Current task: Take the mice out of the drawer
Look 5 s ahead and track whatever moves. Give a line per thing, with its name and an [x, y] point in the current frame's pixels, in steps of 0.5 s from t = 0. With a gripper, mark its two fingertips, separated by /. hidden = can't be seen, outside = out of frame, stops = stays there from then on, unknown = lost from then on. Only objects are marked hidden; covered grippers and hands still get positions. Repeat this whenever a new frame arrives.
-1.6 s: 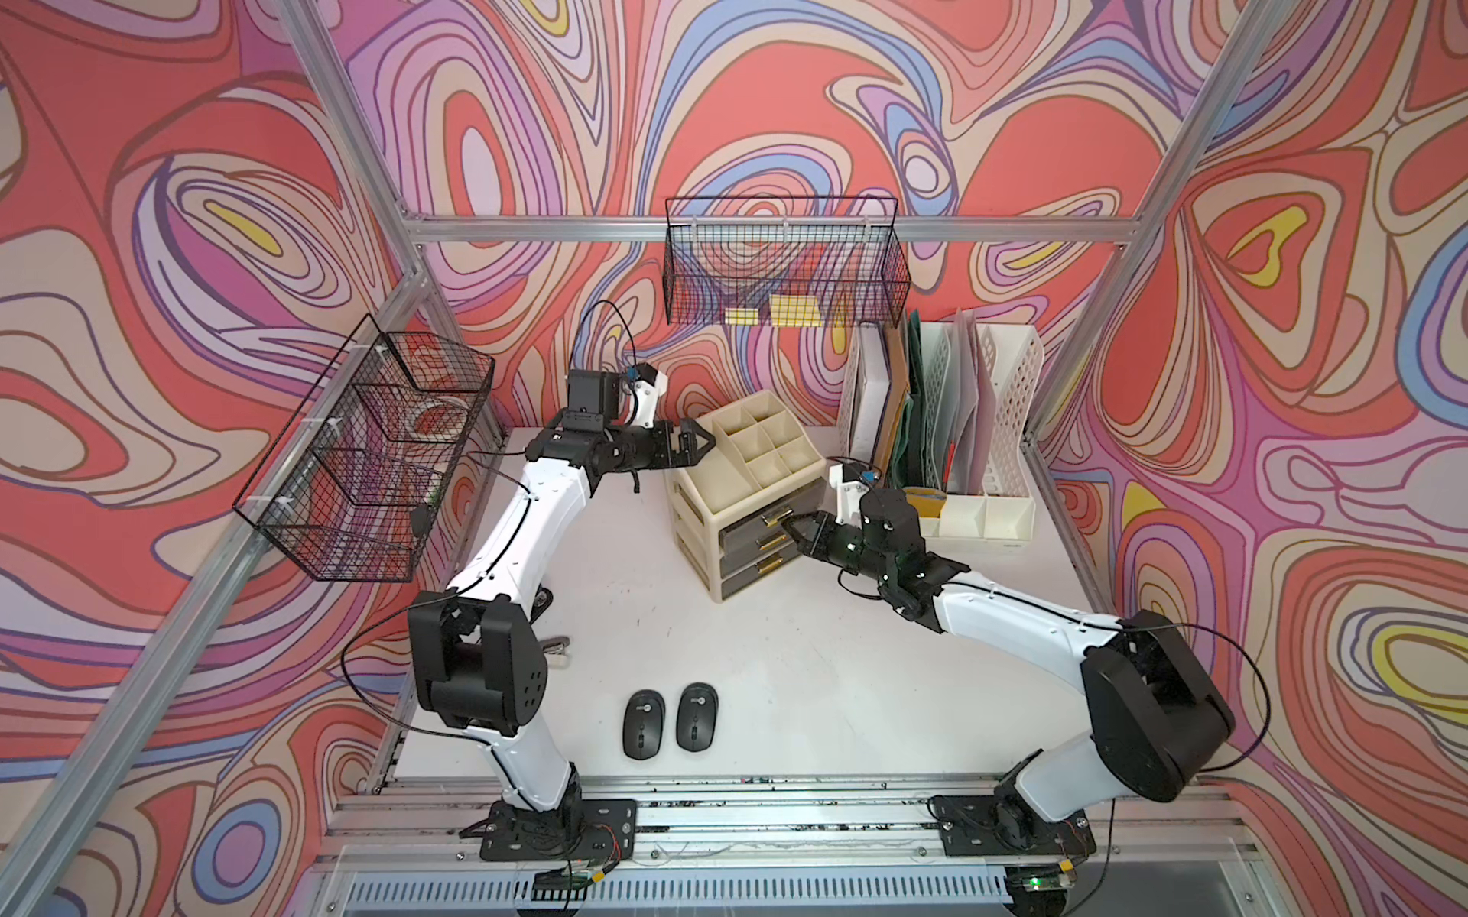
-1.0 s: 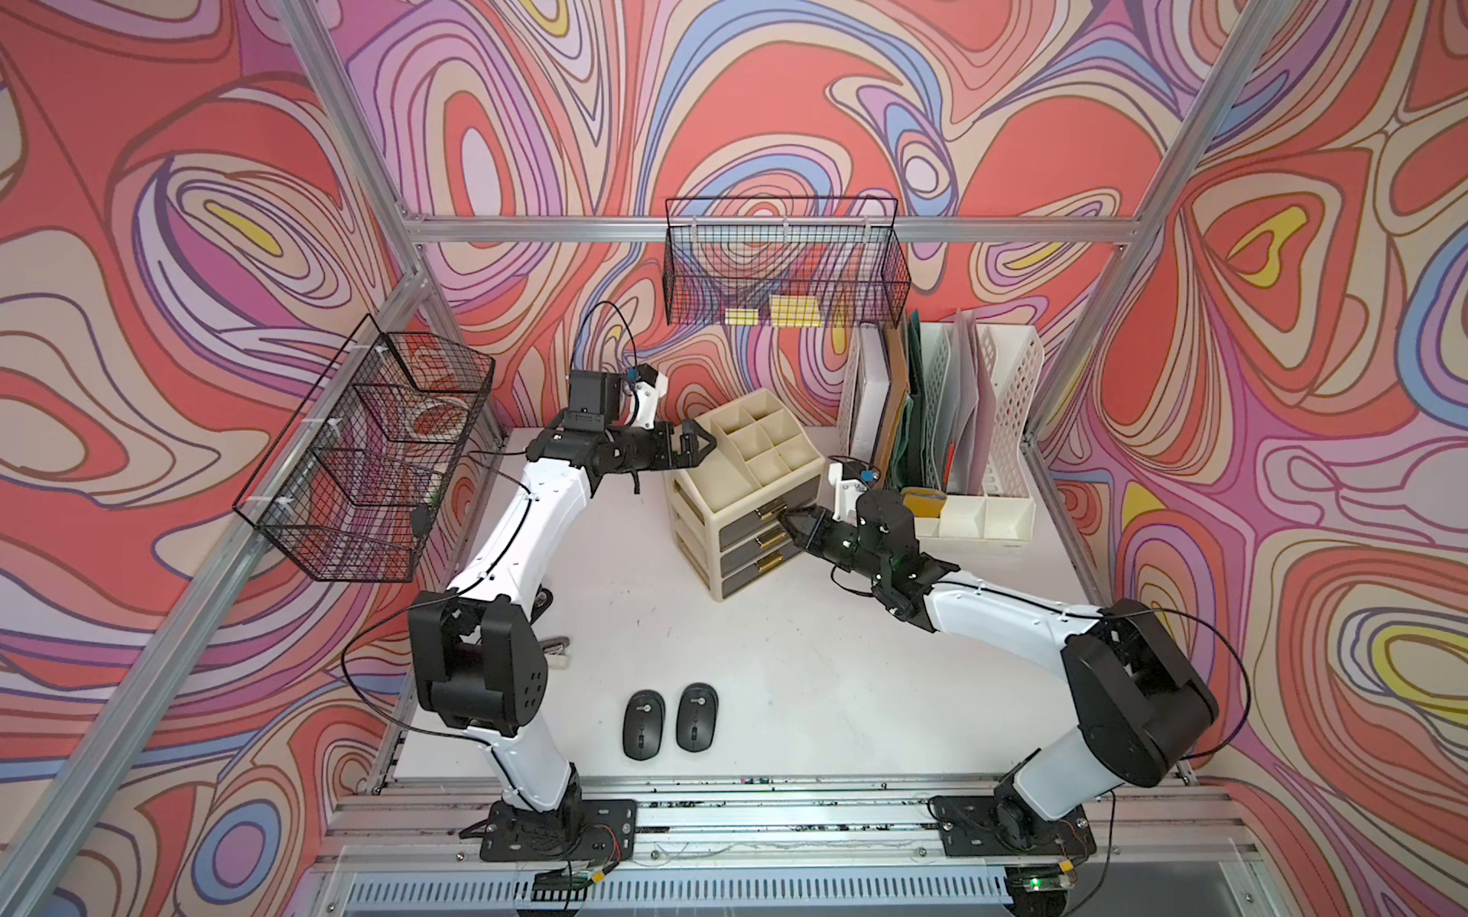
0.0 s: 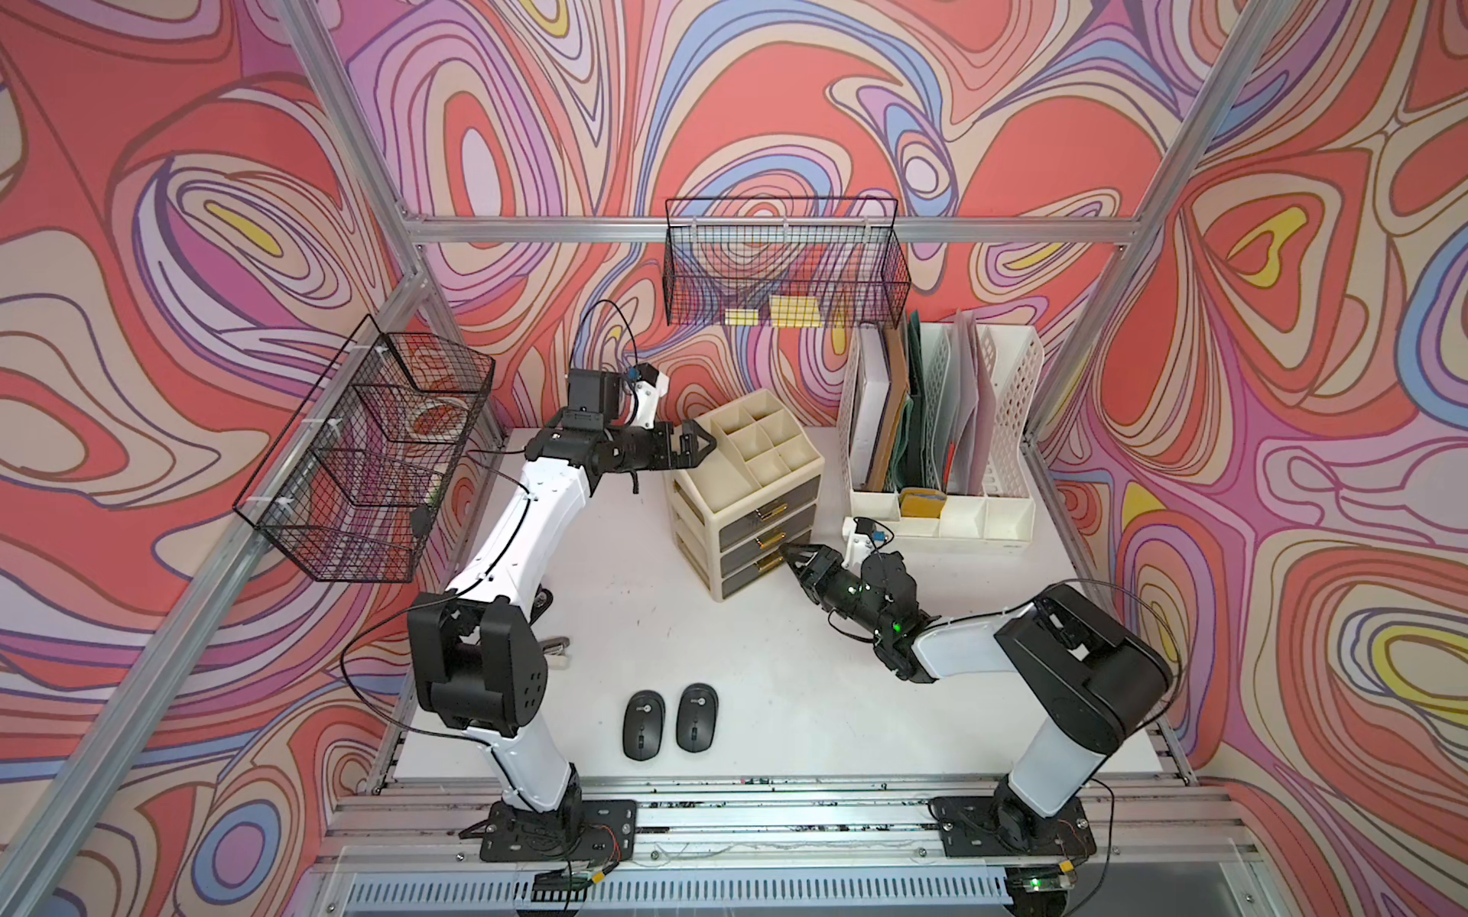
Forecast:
translucent grey drawer: [752, 527] [752, 527] [752, 527] [752, 527] [755, 530] [766, 540] [776, 549] [785, 557] [795, 565] stops
black computer mouse: hidden hidden hidden hidden hidden [752, 559] [764, 571] [774, 581] [783, 590] stops
black computer mouse: hidden hidden hidden hidden hidden [782, 526] [792, 534] [800, 541] [807, 549] stops
robot's left gripper: [671, 448]/[715, 443] [671, 447]/[715, 443] [671, 447]/[715, 443] [671, 448]/[715, 443] [668, 450]/[712, 446] [664, 451]/[709, 447] [663, 451]/[708, 447] [660, 452]/[706, 447] [659, 451]/[705, 447] [658, 451]/[705, 446] [643, 430]/[695, 430]
robot's right gripper: [780, 545]/[786, 557] [768, 538]/[774, 550] [765, 536]/[769, 546] [767, 534]/[768, 540] [773, 540]/[774, 545] [788, 555]/[789, 559] [801, 566]/[802, 571] [811, 575]/[812, 581] [823, 586]/[824, 591] [832, 592]/[841, 611] [847, 567]/[880, 592]

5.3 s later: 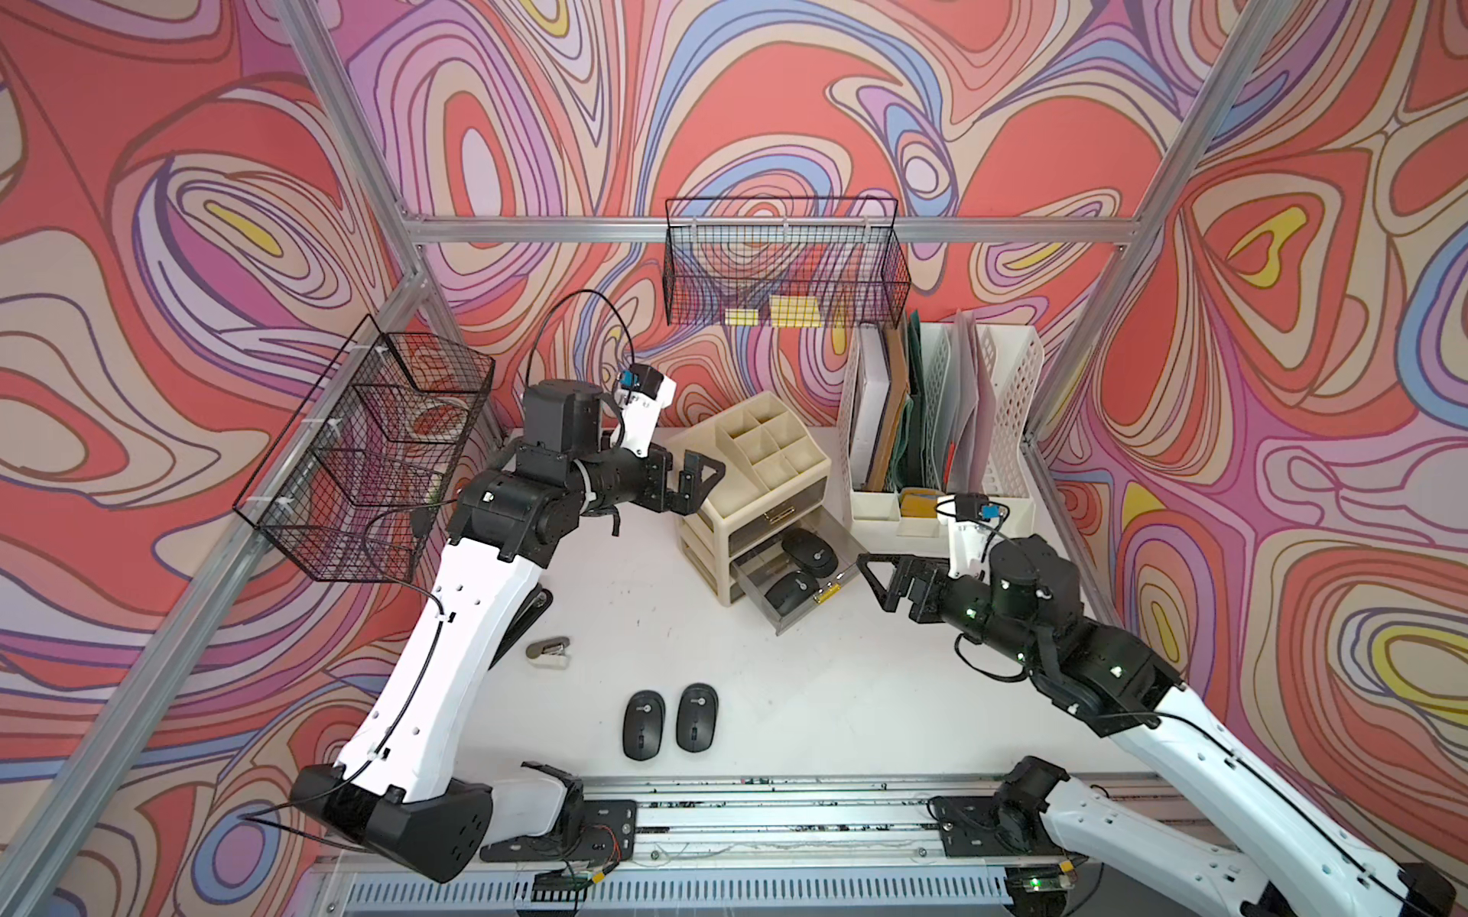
robot's left gripper: [668, 455]/[724, 471] [760, 539]/[801, 565] [795, 555]/[825, 580] [789, 560]/[817, 585] [784, 566]/[817, 596] [783, 568]/[815, 598] [771, 555]/[804, 583] stops
robot's right gripper: [860, 559]/[906, 562] [906, 613]/[951, 590] [927, 655]/[969, 627] [917, 653]/[960, 627] [912, 653]/[954, 628] [909, 653]/[951, 629] stops

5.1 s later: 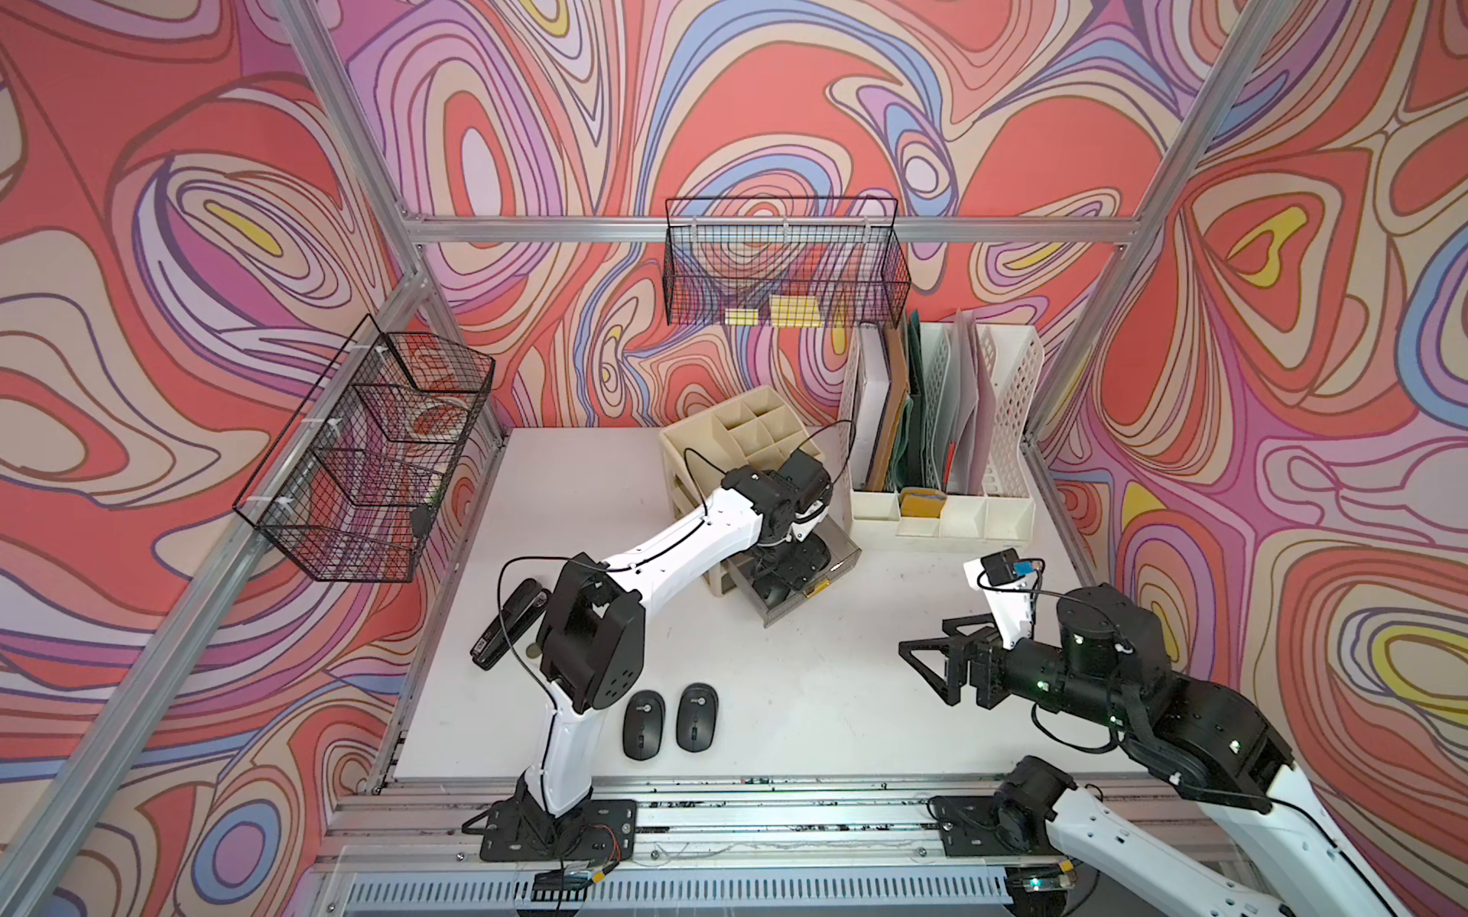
black computer mouse: [773, 585] [768, 582] [766, 578] [766, 578] [766, 578] [766, 578] [768, 578] [761, 567] [750, 602] [750, 656] [754, 710]
robot's left gripper: [767, 555]/[805, 581] [758, 551]/[795, 577] [754, 550]/[785, 571] [761, 550]/[791, 570] [755, 552]/[791, 575] [757, 555]/[788, 574] [768, 554]/[796, 576] [766, 528]/[796, 552] [746, 563]/[783, 580] [735, 659]/[775, 669] [740, 696]/[777, 704]
robot's right gripper: [900, 648]/[943, 627] [900, 647]/[943, 626] [900, 647]/[943, 626] [897, 644]/[941, 624] [895, 642]/[939, 622] [897, 641]/[940, 622] [897, 641]/[940, 622] [897, 640]/[939, 622] [901, 659]/[937, 634] [914, 701]/[937, 664] [906, 710]/[930, 675]

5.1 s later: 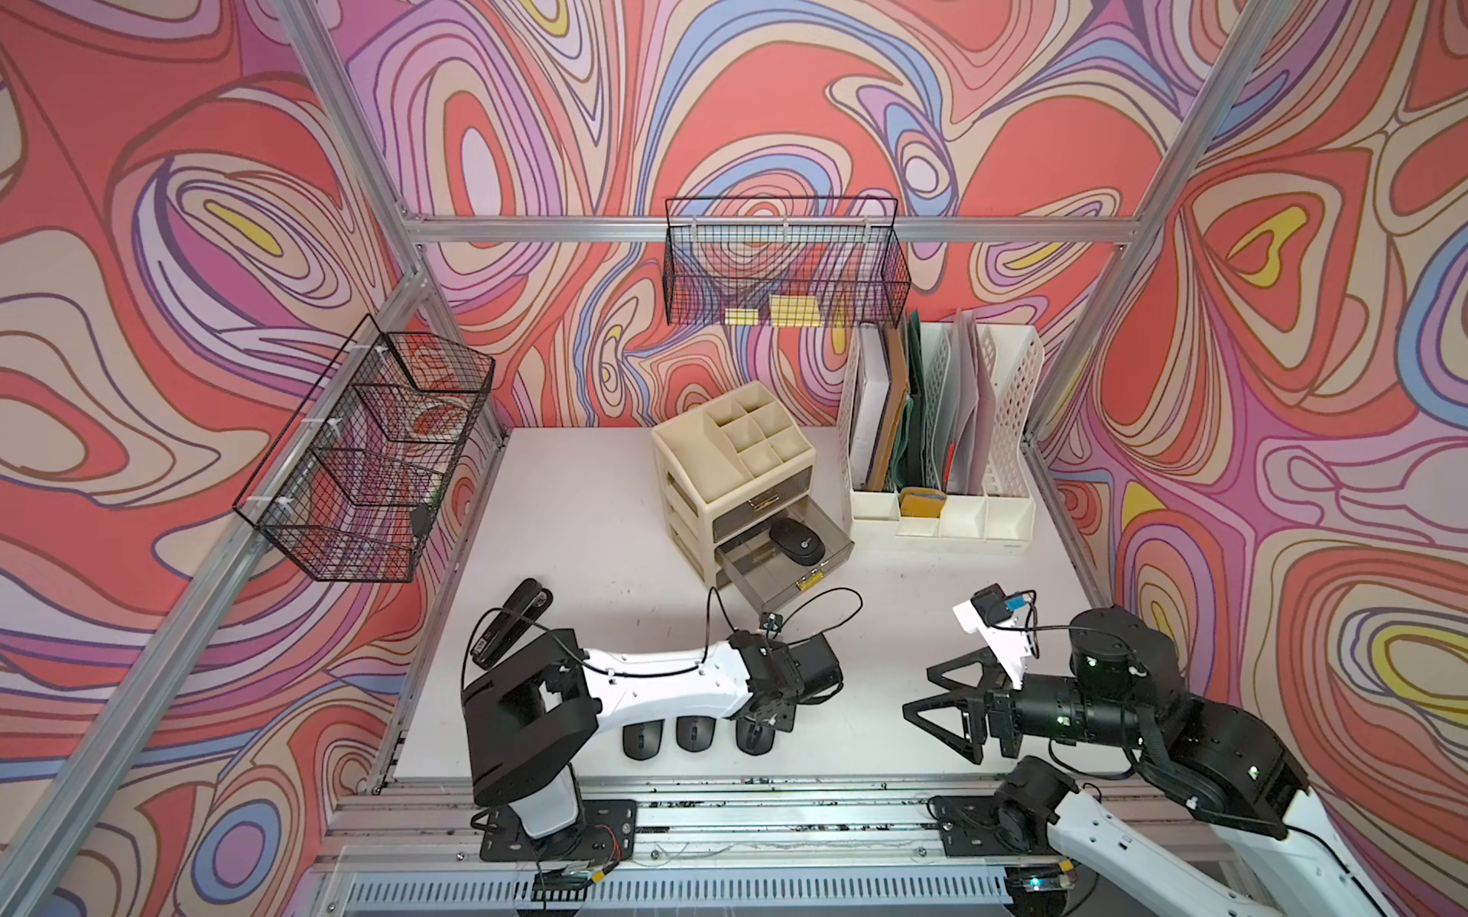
robot's left gripper: [739, 699]/[776, 707] [732, 701]/[769, 708] [728, 699]/[768, 706] [722, 690]/[778, 702] [777, 617]/[831, 642] [811, 556]/[847, 582] [820, 539]/[823, 541] [808, 519]/[810, 520] [803, 515]/[805, 517] [787, 515]/[789, 516] [774, 528]/[776, 530]
robot's right gripper: [905, 711]/[928, 676] [894, 705]/[919, 673] [893, 705]/[918, 674] [892, 702]/[917, 671] [901, 666]/[937, 639] [927, 644]/[971, 623] [941, 643]/[988, 624] stops

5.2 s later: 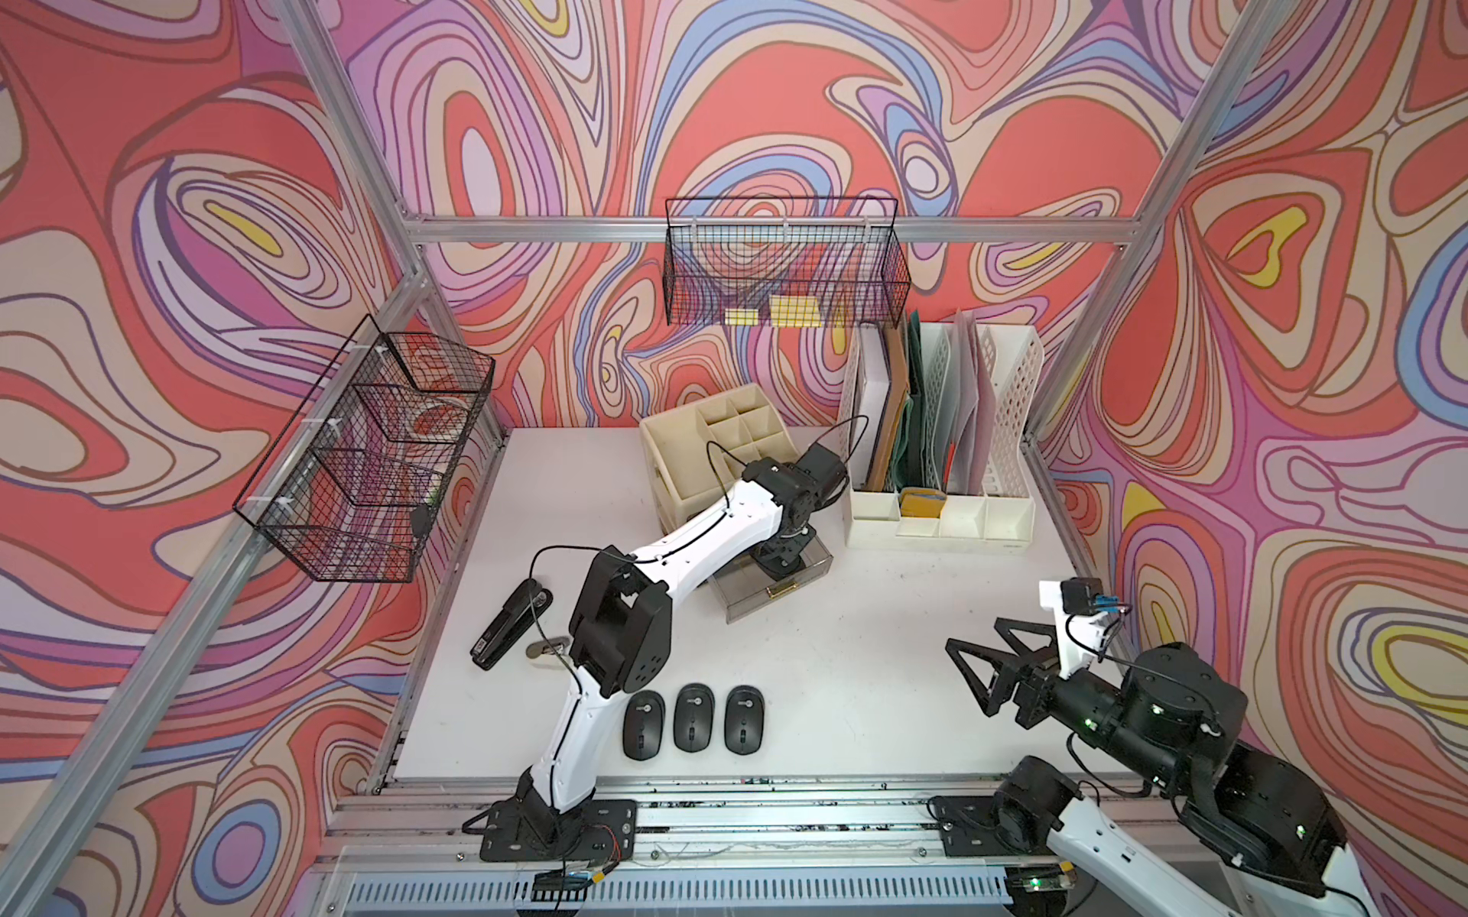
robot's left gripper: [770, 535]/[771, 537] [776, 528]/[778, 529] [781, 537]/[783, 539] [772, 540]/[774, 542] [767, 528]/[790, 553] [754, 540]/[779, 571] [761, 548]/[785, 577] [771, 528]/[798, 554] [764, 535]/[793, 565] [758, 538]/[788, 569] [763, 531]/[794, 557]

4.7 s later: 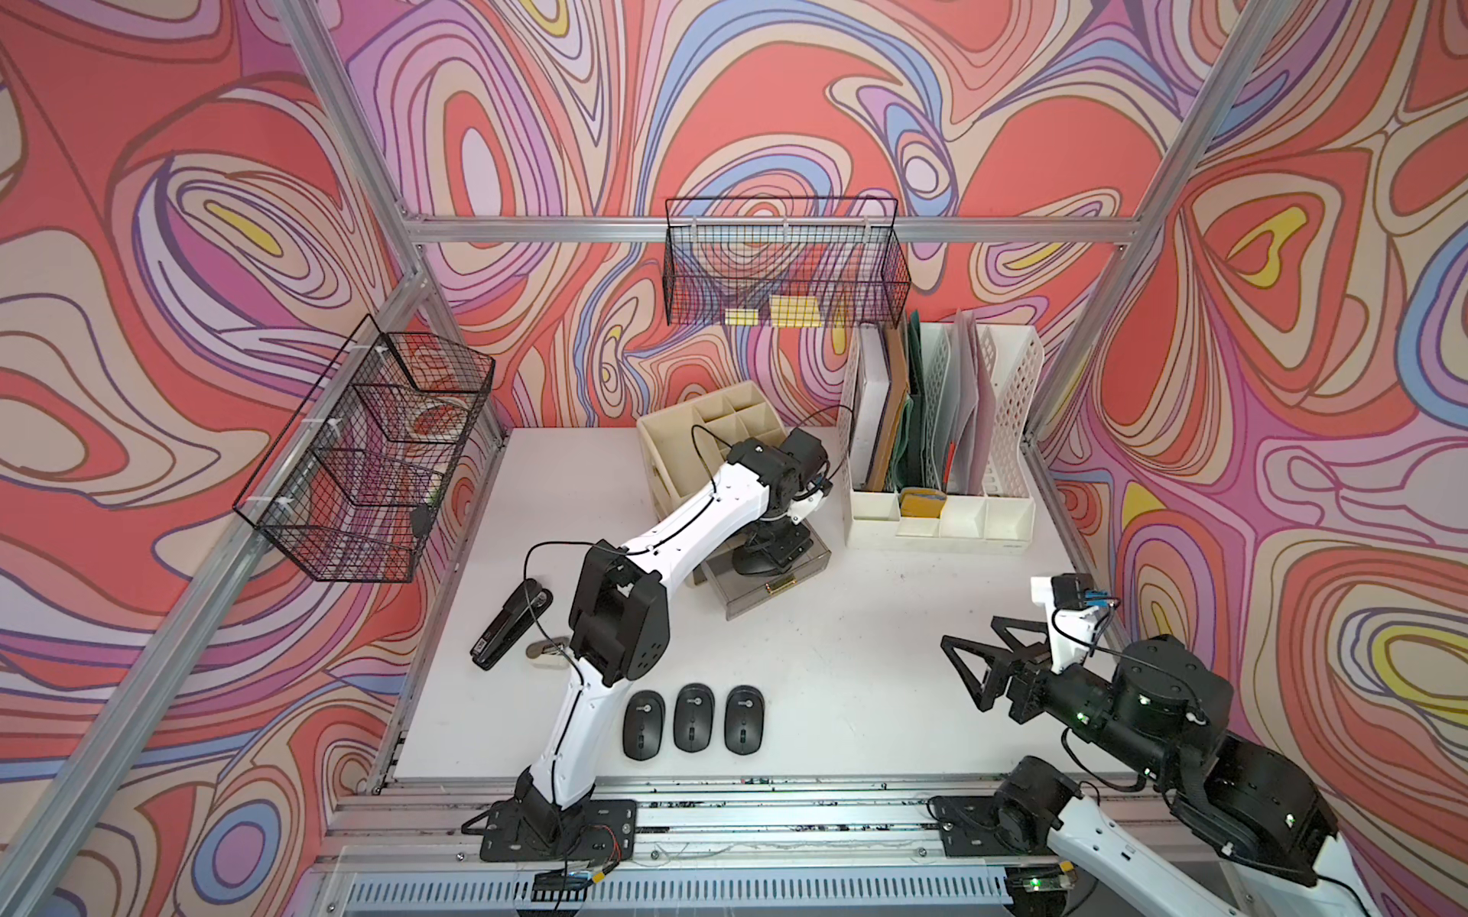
black computer mouse: [762, 557] [759, 555] [759, 555] [759, 555] [764, 555] [766, 559] [766, 557] [770, 551] [777, 600] [784, 662] [789, 699]
robot's left gripper: [761, 537]/[789, 563] [757, 532]/[790, 562] [748, 537]/[779, 568] [756, 539]/[781, 563] [754, 543]/[786, 571] [755, 543]/[786, 570] [757, 544]/[785, 565] [764, 530]/[794, 552] [760, 556]/[798, 574] [760, 633]/[802, 643] [776, 703]/[817, 710]
robot's right gripper: [943, 640]/[992, 622] [943, 640]/[992, 622] [943, 640]/[992, 622] [944, 639]/[993, 622] [944, 638]/[994, 622] [945, 638]/[994, 622] [945, 638]/[994, 622] [945, 638]/[995, 622] [936, 652]/[982, 629] [922, 697]/[954, 657] [912, 703]/[945, 665]

